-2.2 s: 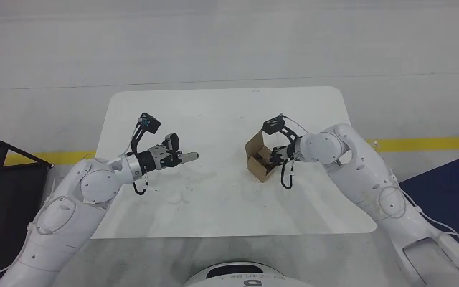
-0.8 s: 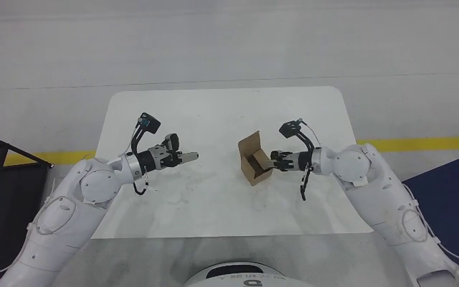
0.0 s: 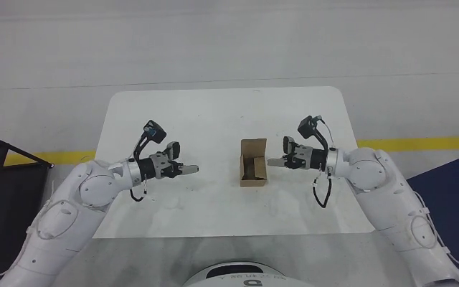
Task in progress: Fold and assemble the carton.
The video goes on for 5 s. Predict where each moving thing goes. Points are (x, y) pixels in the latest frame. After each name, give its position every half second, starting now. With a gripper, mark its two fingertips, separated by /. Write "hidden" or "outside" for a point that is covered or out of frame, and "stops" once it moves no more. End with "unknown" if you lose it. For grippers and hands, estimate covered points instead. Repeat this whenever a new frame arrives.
brown cardboard carton: (253, 164) (253, 164) (253, 164) (254, 164) (252, 163) (247, 163) (241, 163) (236, 164) stops
left gripper: (198, 169)/(176, 143) (215, 166)/(189, 143) (235, 161)/(204, 141) (245, 166)/(217, 146) (240, 159)/(211, 141) (233, 158)/(203, 142) (225, 158)/(195, 144) (220, 157)/(191, 146) (224, 158)/(201, 150) (228, 159)/(211, 155) (230, 160)/(217, 158)
right gripper: (268, 162)/(285, 137) (269, 165)/(287, 137) (272, 177)/(290, 146) (256, 189)/(272, 156) (249, 184)/(265, 151) (249, 180)/(265, 149) (249, 175)/(265, 148) (249, 171)/(265, 147) (249, 169)/(267, 145) (249, 168)/(269, 144) (249, 167)/(270, 143)

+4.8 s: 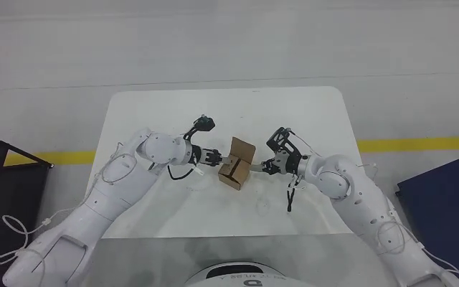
brown cardboard carton: (237, 164) (233, 161) (230, 159) (228, 157) (226, 158) (225, 159) (226, 153) (228, 141) stops
left gripper: (230, 160)/(217, 158) (231, 159)/(219, 158) (231, 158)/(220, 159) (230, 154)/(218, 156) (224, 144)/(210, 147) (218, 135)/(201, 139) (211, 127)/(193, 132) (207, 121)/(190, 128) (196, 115)/(184, 125) (186, 109)/(177, 121) (216, 98)/(208, 113)
right gripper: (250, 167)/(270, 143) (249, 167)/(270, 143) (249, 167)/(270, 143) (247, 169)/(267, 145) (243, 175)/(261, 151) (236, 180)/(253, 156) (231, 173)/(244, 152) (240, 156)/(252, 138) (244, 150)/(258, 131) (248, 143)/(264, 124) (249, 150)/(265, 129)

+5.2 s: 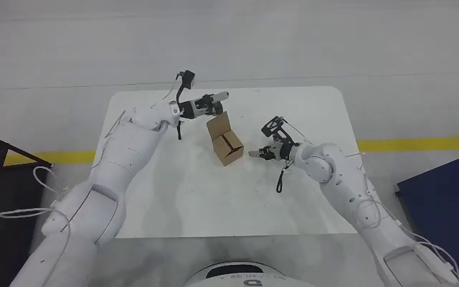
brown cardboard carton: (225, 139) (227, 149) (227, 149) (227, 148) (226, 146) (226, 146) (227, 147) (228, 150) (228, 152) stops
left gripper: (228, 94)/(221, 110) (226, 110)/(222, 126) (218, 113)/(215, 130) (218, 116)/(215, 133) (209, 112)/(210, 130) (207, 111)/(209, 129) (212, 116)/(212, 133) (218, 123)/(216, 139) (231, 128)/(223, 144) (237, 129)/(226, 144) (237, 128)/(227, 144)
right gripper: (249, 154)/(265, 131) (248, 153)/(266, 130) (252, 154)/(272, 129) (246, 157)/(266, 132) (261, 131)/(288, 110) (262, 129)/(292, 105) (253, 141)/(278, 113) (242, 151)/(260, 120) (243, 150)/(262, 116) (248, 147)/(270, 114) (242, 154)/(261, 121)

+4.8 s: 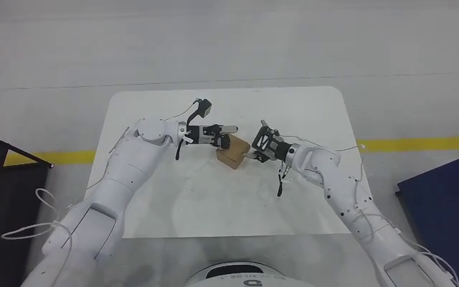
brown cardboard carton: (232, 151) (231, 150) (229, 149) (228, 146) (227, 145) (227, 145) (225, 143) (226, 140) (227, 138) (227, 132) (229, 137)
left gripper: (237, 128)/(227, 144) (237, 128)/(227, 144) (237, 128)/(227, 144) (220, 115)/(215, 130) (207, 117)/(204, 132) (203, 122)/(201, 138) (210, 125)/(208, 141) (216, 127)/(212, 144) (218, 128)/(214, 144) (213, 124)/(211, 140) (212, 123)/(211, 140)
right gripper: (242, 154)/(262, 121) (242, 154)/(260, 121) (241, 151)/(260, 119) (248, 141)/(273, 108) (247, 150)/(256, 122) (240, 159)/(238, 136) (233, 156)/(235, 136) (228, 150)/(234, 128) (227, 143)/(234, 128) (234, 137)/(236, 128) (240, 142)/(241, 134)

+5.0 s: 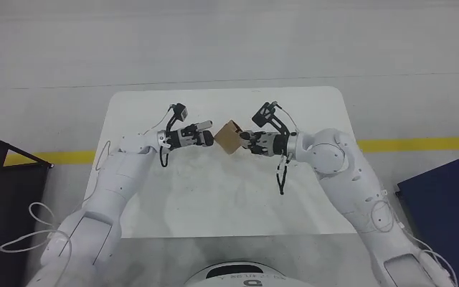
brown cardboard carton: (229, 137) (241, 154) (237, 152) (234, 150) (232, 151) (227, 154) stops
left gripper: (212, 123)/(211, 140) (217, 123)/(216, 141) (207, 119)/(210, 136) (198, 115)/(204, 131) (211, 123)/(212, 139) (227, 128)/(220, 144) (235, 129)/(224, 145) (235, 130)/(224, 146) (231, 129)/(221, 146) stops
right gripper: (240, 142)/(241, 134) (260, 150)/(263, 143) (254, 153)/(265, 135) (249, 155)/(267, 127) (242, 166)/(251, 142) (239, 172)/(243, 151) (243, 161)/(255, 135) (242, 152)/(258, 124) (237, 152)/(250, 124) (243, 149)/(262, 118) (241, 150)/(260, 119)

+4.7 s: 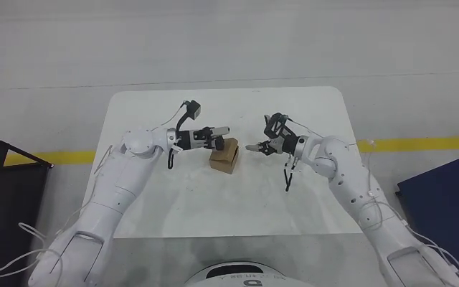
left gripper: (229, 130)/(220, 146) (229, 132)/(220, 147) (229, 132)/(220, 148) (230, 133)/(221, 148) (230, 132)/(222, 148) (212, 123)/(207, 138) (207, 141)/(196, 152) (211, 142)/(198, 152) (215, 142)/(200, 152) stops
right gripper: (246, 147)/(266, 116) (238, 151)/(255, 121) (236, 151)/(252, 122) (232, 155)/(246, 125) (231, 154)/(244, 124) (227, 152)/(242, 122) (225, 152)/(240, 122) (229, 148)/(244, 118) (232, 143)/(249, 114) (235, 143)/(255, 110) (235, 143)/(255, 110)

